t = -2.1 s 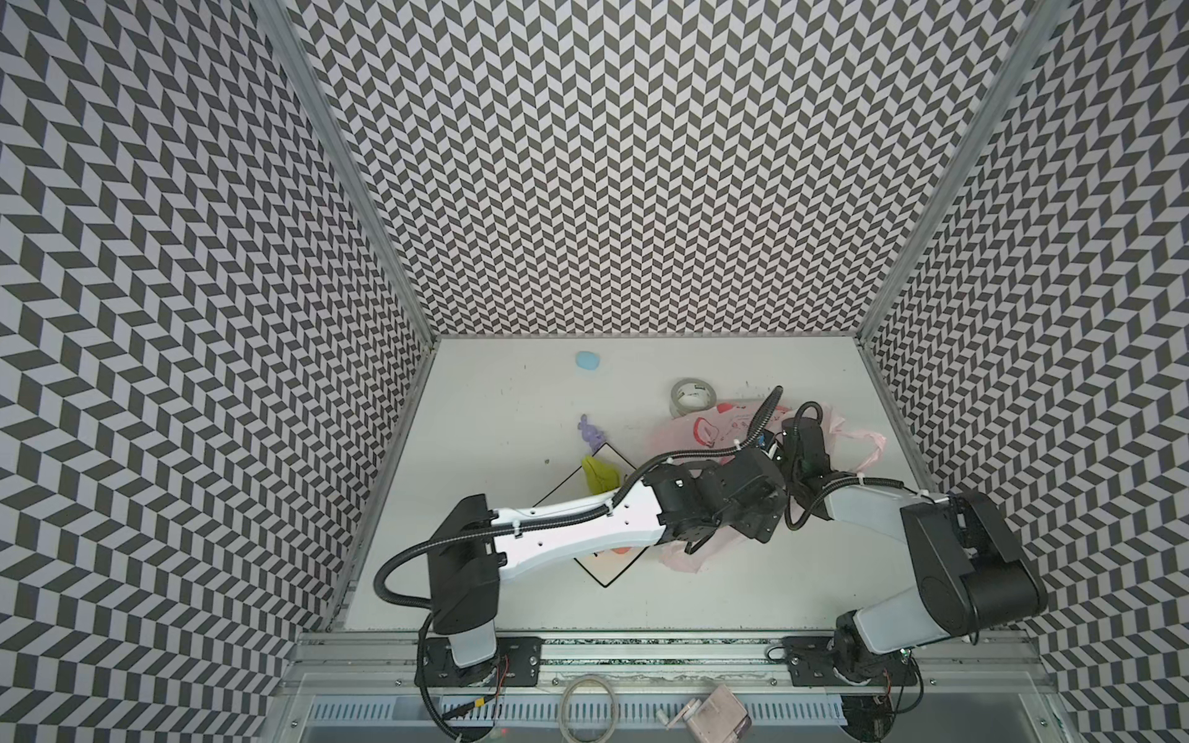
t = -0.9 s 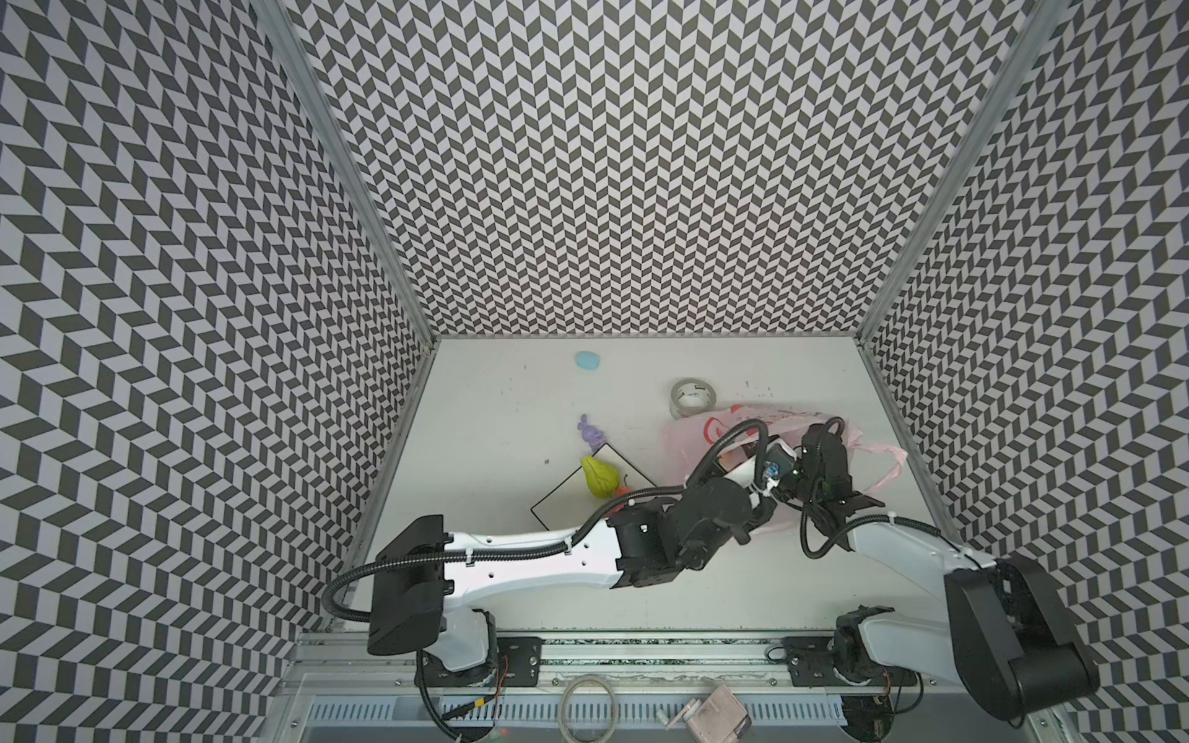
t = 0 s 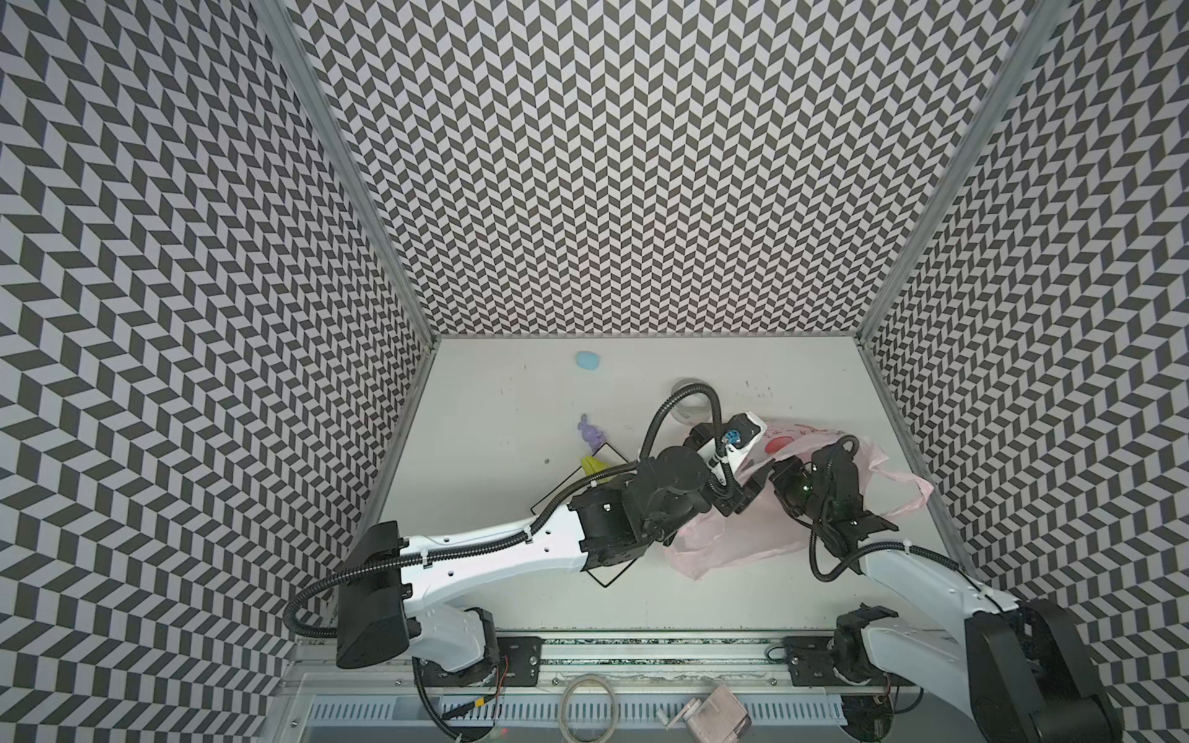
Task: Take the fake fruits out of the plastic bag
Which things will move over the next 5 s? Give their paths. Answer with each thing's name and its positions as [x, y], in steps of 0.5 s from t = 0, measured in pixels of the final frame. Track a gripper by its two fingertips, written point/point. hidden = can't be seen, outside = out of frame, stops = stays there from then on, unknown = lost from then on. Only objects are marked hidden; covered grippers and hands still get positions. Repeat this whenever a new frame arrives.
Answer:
pink plastic bag: [784, 494] [784, 494] [784, 487] [809, 505] [780, 501] [776, 495] [770, 491] [768, 484] [770, 467] stops
red-yellow fake strawberry: hidden hidden hidden [783, 484] [774, 478] [765, 483] [761, 482] [759, 477] [763, 460] [768, 457] [818, 440]
left gripper: [771, 470]/[728, 451] [771, 500]/[758, 479] [775, 464]/[769, 459] [780, 483]/[774, 478] [754, 498]/[748, 492] [748, 499]/[743, 494] [746, 497]/[741, 491] [742, 490]/[737, 485] [736, 475]/[731, 469] [742, 459]/[733, 450] [759, 476]/[725, 441]
right gripper: [767, 477]/[790, 457] [767, 476]/[790, 457] [771, 470]/[790, 450] [780, 473]/[799, 452] [775, 482]/[772, 454] [766, 487]/[763, 461] [759, 486]/[755, 463] [754, 482]/[755, 462] [750, 466]/[775, 456] [753, 464]/[781, 457] [799, 443]/[831, 441]

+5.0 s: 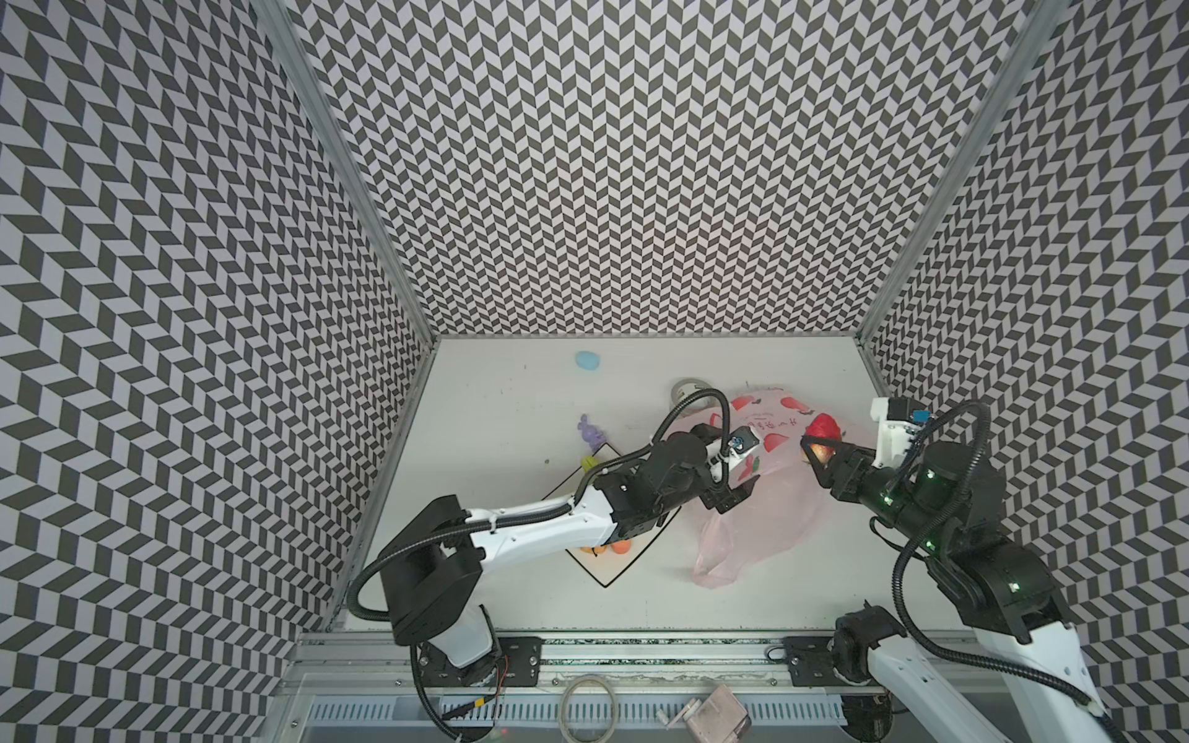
red-yellow fake strawberry: [821, 438] [732, 411] [661, 475] [650, 499] [648, 500] [648, 500] [648, 500] [648, 500] hidden hidden hidden
left gripper: [760, 477]/[725, 440] [672, 407]/[615, 398] [589, 392]/[540, 398] [591, 405]/[545, 413] [647, 460]/[605, 456] [730, 550]/[697, 522] [759, 571]/[736, 550] [747, 536]/[739, 530] [751, 509]/[745, 505] stops
right gripper: [803, 442]/[834, 440] [717, 418]/[749, 411] [650, 485]/[669, 467] [639, 508]/[654, 482] [678, 498]/[698, 476] [747, 479]/[775, 472] [780, 513]/[803, 503] [768, 525]/[789, 509] [762, 493]/[787, 483] [765, 471]/[789, 459] [764, 470]/[787, 455]

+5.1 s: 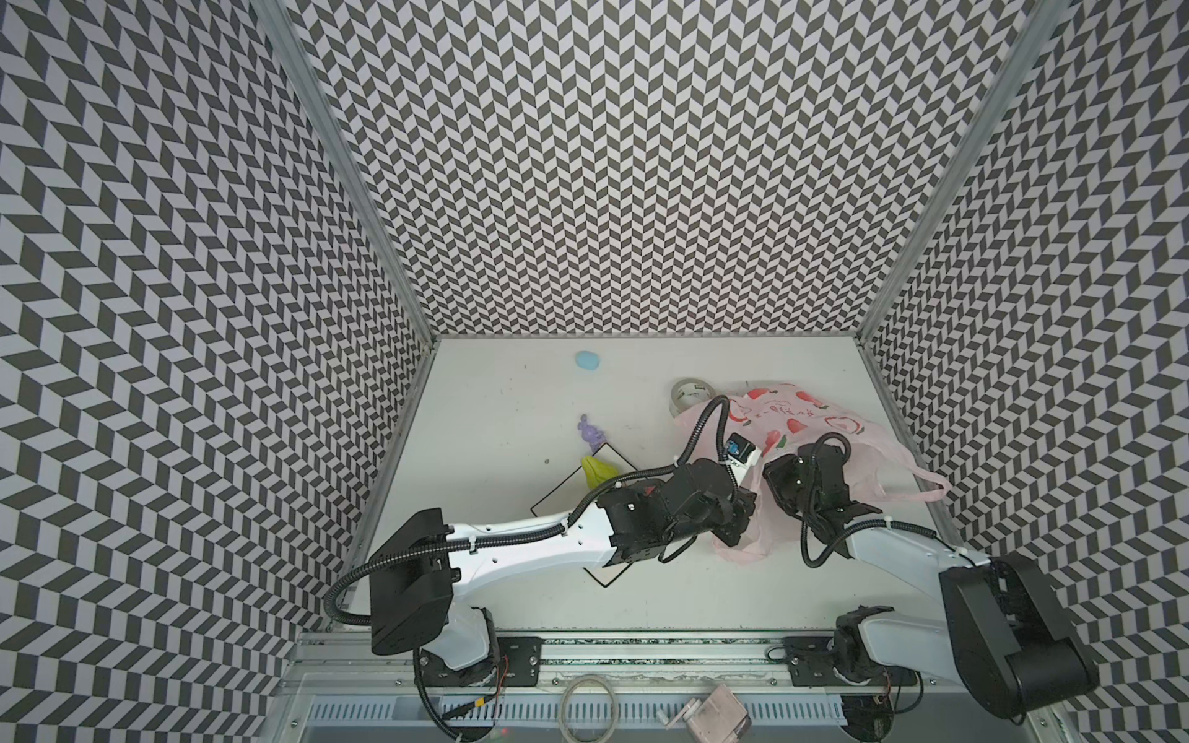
pink plastic bag: [793, 466] [789, 464] [785, 462] [784, 461] [782, 459] [770, 455] [749, 451] [735, 447] [746, 449] [766, 443] [777, 433]
red-yellow fake strawberry: hidden hidden hidden hidden hidden hidden hidden hidden [764, 448] [773, 458] [810, 448]
left gripper: [756, 502]/[750, 498] [756, 502]/[750, 498] [756, 502]/[750, 498] [756, 501]/[750, 497] [753, 499]/[747, 495] [750, 499]/[744, 495] [744, 498]/[739, 494] [727, 497]/[721, 493] [710, 495]/[705, 491] [716, 479]/[710, 476] [733, 468]/[715, 457]
right gripper: [764, 470]/[786, 455] [761, 470]/[784, 455] [760, 470]/[782, 453] [759, 469]/[780, 453] [759, 465]/[780, 448] [759, 457]/[775, 438] [746, 442]/[753, 419] [731, 430]/[733, 407] [742, 439]/[751, 421] [763, 460]/[781, 444] [800, 457]/[822, 440]

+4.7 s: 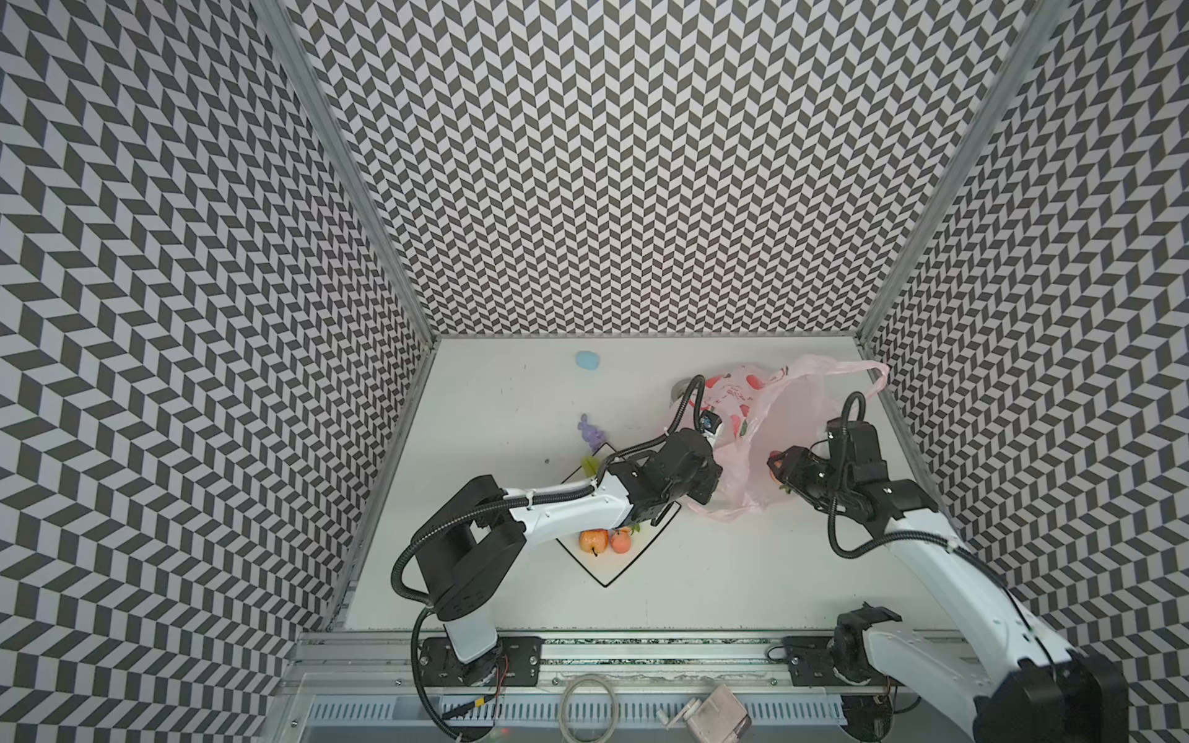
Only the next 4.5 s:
pink plastic bag: [773, 437] [780, 431] [773, 463] [790, 463] [790, 463] [790, 463] [787, 464] [778, 468] [769, 470] [765, 470]
red-yellow fake strawberry: [780, 466] [830, 437] [760, 396] [583, 494] stops
left gripper: [723, 470]/[717, 466] [739, 466]/[713, 451] [645, 416]/[591, 407] [502, 409]/[457, 422] [487, 438]/[442, 457] [489, 429]/[444, 446] [505, 409]/[459, 421] [502, 414]/[460, 421] [505, 426]/[469, 429] [517, 431]/[483, 433]
right gripper: [771, 470]/[790, 453] [819, 448]/[843, 431] [743, 399]/[773, 394] [574, 503]/[593, 485] [559, 511]/[574, 489] [557, 513]/[574, 481] [698, 433]/[724, 431] [774, 418]/[801, 422] [797, 425]/[825, 431] [790, 427]/[821, 437]

